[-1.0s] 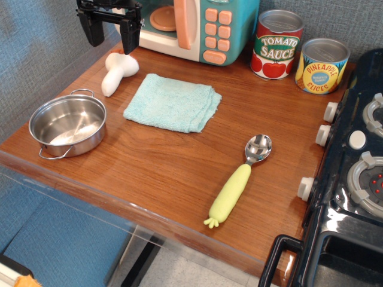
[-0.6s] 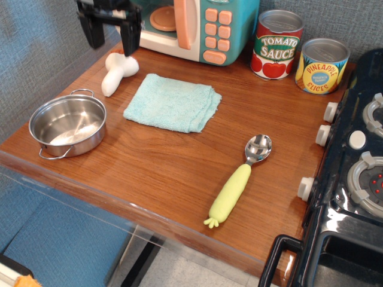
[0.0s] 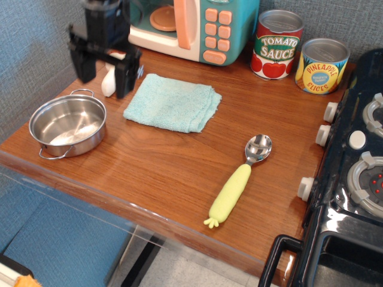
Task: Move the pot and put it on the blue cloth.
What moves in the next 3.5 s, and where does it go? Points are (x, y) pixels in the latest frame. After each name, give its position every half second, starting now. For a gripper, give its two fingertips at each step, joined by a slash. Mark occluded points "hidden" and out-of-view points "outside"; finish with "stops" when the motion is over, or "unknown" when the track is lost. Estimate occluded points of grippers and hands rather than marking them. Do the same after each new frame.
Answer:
small steel pot with two handles: (68, 125) (68, 125) (68, 125) (64, 117) (117, 91) (132, 92) (147, 94) (162, 95)
black robot gripper: (86, 81)/(123, 97) (82, 116)/(117, 130) (88, 136)/(110, 148) (87, 127)/(100, 134) (142, 104)/(150, 108) (149, 99)/(165, 105) (155, 93)/(180, 102) (161, 88)/(195, 99)

